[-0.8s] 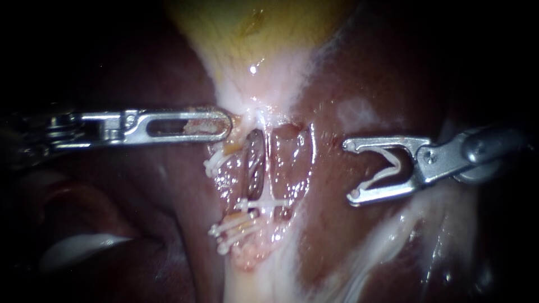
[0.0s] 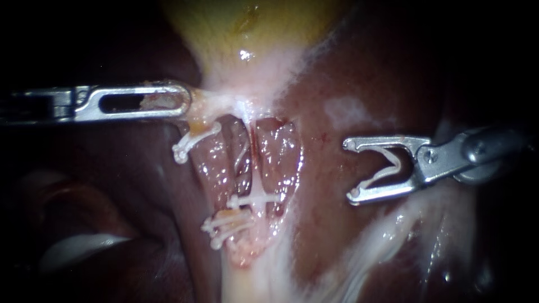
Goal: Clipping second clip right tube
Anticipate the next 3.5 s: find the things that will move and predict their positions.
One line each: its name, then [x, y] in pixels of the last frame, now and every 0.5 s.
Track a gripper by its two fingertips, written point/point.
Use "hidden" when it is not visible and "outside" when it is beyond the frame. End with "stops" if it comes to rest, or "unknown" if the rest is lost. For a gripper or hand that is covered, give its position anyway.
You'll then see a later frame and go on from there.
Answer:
white surgical clip: [376, 170] [343, 175] [309, 179] [281, 181] [260, 192] [248, 202] stops
right gripper: [344, 144]/[349, 198] [314, 151]/[314, 201] [283, 158]/[279, 203] [260, 162]/[249, 205] [236, 175]/[231, 215] [220, 186]/[221, 226] [213, 203]/[211, 213] [215, 202]/[214, 212]

